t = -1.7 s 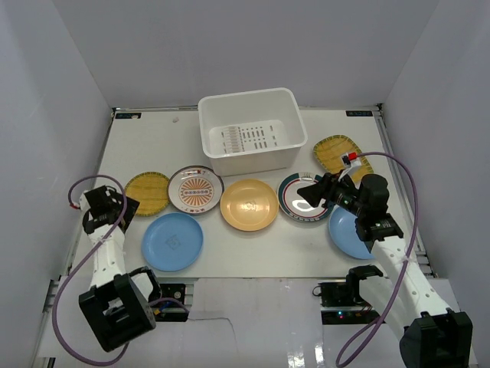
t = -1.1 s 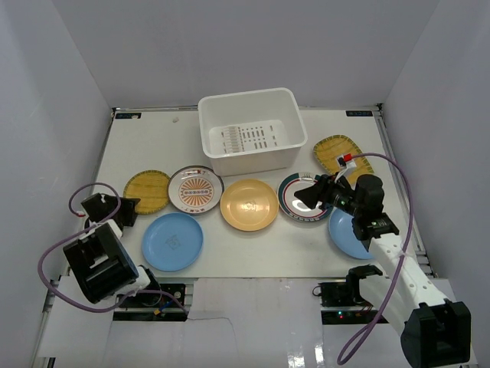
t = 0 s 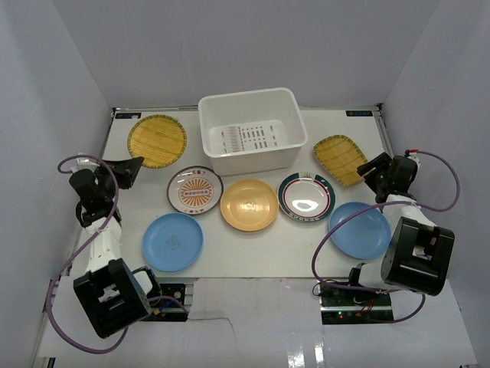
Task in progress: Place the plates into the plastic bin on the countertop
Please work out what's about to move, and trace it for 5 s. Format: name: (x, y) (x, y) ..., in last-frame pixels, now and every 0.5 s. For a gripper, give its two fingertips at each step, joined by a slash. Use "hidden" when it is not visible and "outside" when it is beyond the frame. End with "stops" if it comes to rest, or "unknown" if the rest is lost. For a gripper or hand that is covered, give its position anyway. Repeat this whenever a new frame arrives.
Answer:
round woven bamboo plate: (157, 141) (210, 121) (249, 117) (251, 129) (251, 135) (251, 136) hidden hidden hidden hidden hidden
fan-shaped woven bamboo plate: (342, 159) (342, 159) (343, 150) (349, 118) (308, 99) (255, 113) (243, 132) stops
robot's left gripper: (143, 158)/(143, 158) (189, 117)/(189, 117) (230, 122)/(230, 122) (232, 129)/(237, 126) (232, 124)/(247, 114) (184, 103)/(204, 96) (164, 179)/(185, 168) (175, 195)/(191, 187) (173, 198)/(193, 190) (161, 195)/(176, 183) (169, 194)/(176, 188)
robot's right gripper: (360, 167)/(370, 179) (356, 175)/(360, 186) (354, 168)/(354, 168) (372, 145)/(372, 145) (325, 99)/(325, 99) (266, 109)/(266, 109) (251, 129)/(255, 130) (248, 120)/(268, 122) (282, 161)/(288, 160) (328, 165)/(336, 168) (328, 180)/(335, 185)

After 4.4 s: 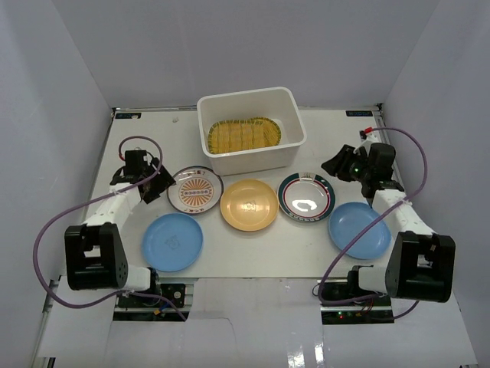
white plate with orange sunburst: (195, 189) (195, 189) (194, 183) (178, 168) (208, 126) (242, 116) (248, 129) (249, 128) (247, 128) hidden hidden
white plate with green and red rim: (306, 197) (306, 197) (307, 195) (314, 183) (325, 160) (310, 121) (279, 106) (257, 119) (242, 128) stops
robot's left gripper: (160, 194)/(175, 183) (169, 195)/(176, 187) (174, 186)/(174, 186) (160, 177)/(160, 177) (156, 117)/(156, 117) (226, 109)/(226, 109) (223, 127)/(240, 120) (193, 97)/(214, 89) (188, 192)/(208, 186) (172, 169)/(192, 165) (153, 170)/(174, 168)
robot's right gripper: (323, 165)/(330, 167) (328, 179)/(336, 184) (323, 186)/(328, 189) (331, 180)/(331, 180) (354, 150)/(354, 150) (349, 108)/(350, 108) (295, 96)/(295, 96) (273, 105)/(273, 105) (254, 116)/(267, 118) (219, 177)/(229, 171) (197, 234)/(206, 227)

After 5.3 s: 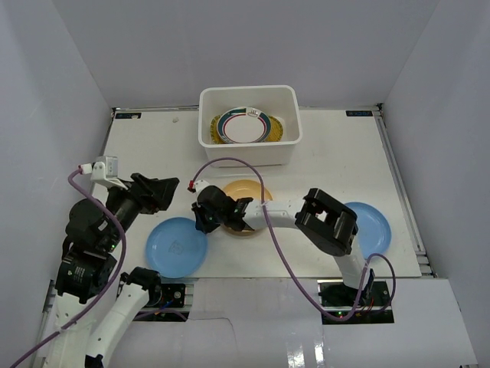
blue plate: (177, 247) (228, 124) (251, 119) (247, 125) (242, 123) stops
blue plate: (360, 230) (360, 230) (360, 230) (360, 230) (356, 222) (334, 171) (257, 116) (247, 121) (243, 122) stops
yellow plate: (244, 205) (244, 205) (244, 205) (244, 205) (244, 205) (244, 205) (244, 205) (244, 205) (244, 205) (249, 128) (247, 113)
robot's left gripper: (160, 178)/(178, 177) (203, 190)/(213, 192) (262, 219)/(278, 221) (298, 220)/(314, 223) (330, 216)/(330, 216) (306, 166)/(306, 166) (217, 106)/(217, 106) (218, 125)/(233, 120) (198, 97)/(219, 93) (170, 173)/(193, 170) (169, 176)/(192, 174)
robot's right gripper: (197, 225)/(197, 225) (258, 117)/(258, 117) (277, 115)/(277, 115) (288, 102)/(302, 103) (310, 133)/(320, 132) (342, 128)/(353, 124) (300, 157)/(307, 156) (262, 204)/(278, 202) (269, 198)/(269, 198) (277, 115)/(277, 115) (265, 114)/(277, 114)

